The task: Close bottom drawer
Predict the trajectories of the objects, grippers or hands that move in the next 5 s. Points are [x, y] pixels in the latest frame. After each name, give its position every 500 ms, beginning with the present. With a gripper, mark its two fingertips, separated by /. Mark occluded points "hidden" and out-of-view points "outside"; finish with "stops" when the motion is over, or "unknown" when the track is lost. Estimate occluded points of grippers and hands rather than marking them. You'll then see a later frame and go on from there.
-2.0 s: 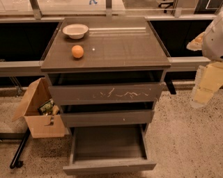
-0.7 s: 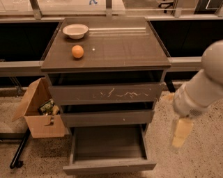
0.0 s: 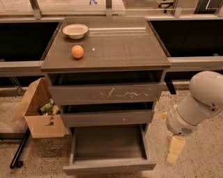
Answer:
robot gripper with yellow fingers: [158, 116]/[169, 163] [144, 131]/[158, 173] [136, 142]/[149, 177] [131, 150]/[145, 177] [129, 154]/[143, 177] [127, 156]/[141, 177] [125, 161]/[137, 177] [123, 173]/[127, 177] [121, 174]/[123, 177] [120, 175]/[121, 177] [120, 175]/[121, 177]

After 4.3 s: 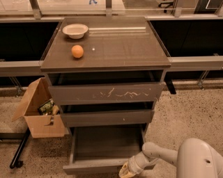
gray wooden drawer: [109, 150] [109, 150] [109, 149] [109, 148] [109, 146] [109, 143] [109, 141] [109, 139] [109, 138] stops
robot gripper with yellow fingers: [120, 175]/[121, 177] [120, 175]/[121, 177] [120, 175]/[121, 177] [119, 172]/[122, 177] [119, 164]/[127, 177] [118, 157]/[129, 177] [118, 156]/[122, 171] [120, 156]/[121, 161] [120, 153]/[121, 155] [120, 151]/[121, 154] [121, 151]/[122, 153]

